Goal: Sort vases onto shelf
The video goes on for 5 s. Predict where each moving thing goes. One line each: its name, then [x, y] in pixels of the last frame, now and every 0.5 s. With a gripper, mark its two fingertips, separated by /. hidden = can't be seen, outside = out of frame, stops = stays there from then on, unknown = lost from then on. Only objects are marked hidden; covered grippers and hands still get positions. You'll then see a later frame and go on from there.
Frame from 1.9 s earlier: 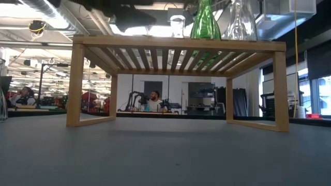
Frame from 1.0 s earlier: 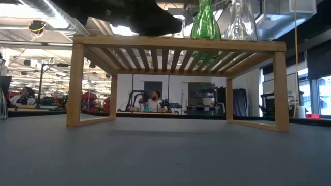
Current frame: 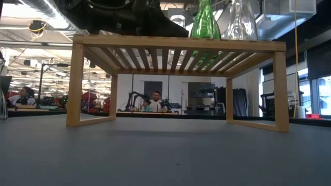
robot's left gripper: [188, 36]/[188, 33] [189, 33]/[190, 30] [190, 29]/[191, 26] [194, 34]/[194, 31] [197, 27]/[198, 24] [185, 15]/[185, 11] outside outside outside outside [41, 23]/[35, 7]

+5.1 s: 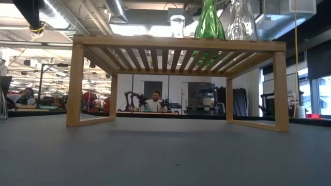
small clear glass vase: [2, 96] [2, 96] [2, 96] [2, 96] [2, 96] [2, 96] [2, 96] [2, 96] [7, 81] [11, 60] [28, 56]
robot's left gripper: [38, 29]/[32, 16] [18, 60]/[8, 58] [2, 70]/outside [2, 71]/outside [6, 72]/outside [7, 71]/outside outside outside [7, 65]/[0, 63] [20, 38]/[11, 30] outside

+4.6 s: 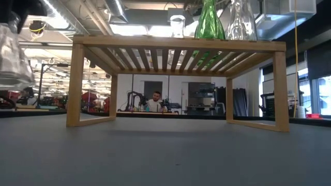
small clear glass vase: [11, 56] [32, 56] [53, 57] [73, 58] [80, 56] [72, 72] [63, 83] [59, 88] [58, 92] stops
robot's left gripper: [15, 34]/[4, 25] outside outside outside outside [118, 4]/outside [116, 17]/outside [117, 12]/outside [122, 15]/outside outside outside
robot's right gripper: outside outside outside [107, 17]/[111, 20] [108, 21]/[112, 24] [114, 28]/[118, 30] [114, 29]/[118, 32] [115, 34]/[119, 36] stops

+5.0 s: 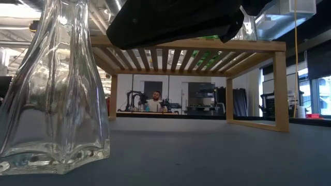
small clear glass vase: [57, 92] [57, 92] [57, 92] [57, 92] [57, 92] [50, 92] [39, 93] hidden hidden [176, 10] [179, 20]
robot's left gripper: outside outside [60, 27]/outside [74, 50]/[26, 14] [88, 32]/outside [105, 17]/outside outside outside outside outside [188, 3]/outside
robot's right gripper: [116, 35]/[120, 38] [117, 37]/[121, 39] [118, 37]/[121, 39] [118, 37]/[121, 39] [118, 37]/[121, 39] [118, 37]/[121, 39] outside outside outside outside outside

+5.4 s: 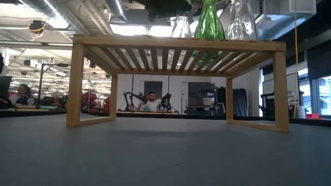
robot's left gripper: [188, 11]/[190, 7] [187, 15]/[190, 11] [185, 16]/[190, 10] outside outside outside outside outside outside outside outside

